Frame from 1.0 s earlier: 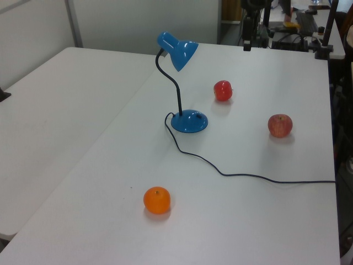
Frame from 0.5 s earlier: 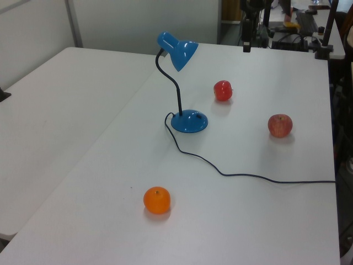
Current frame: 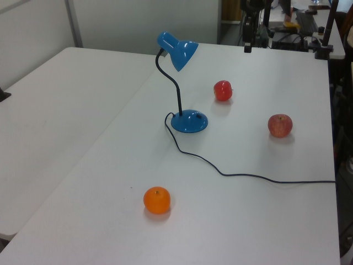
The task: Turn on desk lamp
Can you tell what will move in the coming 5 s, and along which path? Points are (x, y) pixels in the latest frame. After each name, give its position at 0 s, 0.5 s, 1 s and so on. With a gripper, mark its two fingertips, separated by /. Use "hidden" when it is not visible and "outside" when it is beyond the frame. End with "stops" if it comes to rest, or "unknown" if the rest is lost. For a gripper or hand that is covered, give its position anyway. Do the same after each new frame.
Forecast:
gripper: (251, 44)/(248, 52) (249, 51)/(249, 51) (237, 70)/(237, 70) (220, 89)/(220, 89) (208, 104)/(208, 104) (201, 110)/(201, 111) (197, 114)/(197, 114) (196, 115)/(196, 115) (195, 114)/(195, 115) (204, 110)/(204, 110) (231, 81)/(231, 82)

